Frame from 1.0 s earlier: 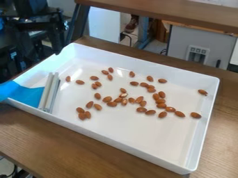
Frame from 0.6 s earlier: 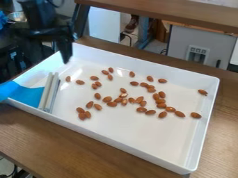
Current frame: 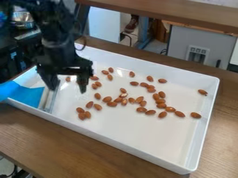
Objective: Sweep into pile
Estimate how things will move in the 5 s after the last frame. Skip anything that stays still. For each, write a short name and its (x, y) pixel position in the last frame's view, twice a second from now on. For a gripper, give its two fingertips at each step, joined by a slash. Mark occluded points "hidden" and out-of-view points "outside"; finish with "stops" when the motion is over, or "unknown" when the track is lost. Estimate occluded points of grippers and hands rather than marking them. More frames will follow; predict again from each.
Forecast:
silver metal bar: (49, 93) (49, 93) (48, 93) (48, 93) (48, 92) (58, 85) (71, 80) (96, 79) (114, 80) (134, 85) (172, 95)
brown almonds: (130, 96) (130, 96) (130, 96) (130, 96) (130, 95) (130, 95) (130, 92) (133, 92) (137, 94) (145, 97) (167, 104)
white plastic tray: (121, 102) (121, 102) (121, 102) (121, 102) (121, 101) (120, 100) (119, 98) stops
black robot gripper: (52, 90)/(83, 93) (51, 94)/(79, 98) (47, 93)/(70, 97) (44, 93)/(61, 96) (43, 88)/(57, 92) (53, 81)/(66, 84) (66, 78)/(78, 81) (91, 77)/(103, 80) (108, 79)/(121, 82) (128, 83)/(141, 86) (165, 93)/(180, 95)

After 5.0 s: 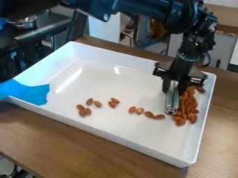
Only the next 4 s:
silver metal bar: (172, 95) (148, 85) (103, 81) (76, 86) (68, 93) (84, 102) (116, 105) (137, 104) (150, 100)
brown almonds: (167, 104) (166, 104) (166, 104) (166, 104) (166, 104) (168, 104) (174, 104) (180, 104) (187, 105)
black robot gripper: (165, 93)/(180, 95) (141, 84)/(155, 86) (96, 81)/(111, 82) (69, 84)/(84, 86) (61, 88)/(76, 91) (77, 99)/(92, 102) (107, 100)/(123, 103) (128, 99)/(143, 100) (141, 97)/(156, 96)

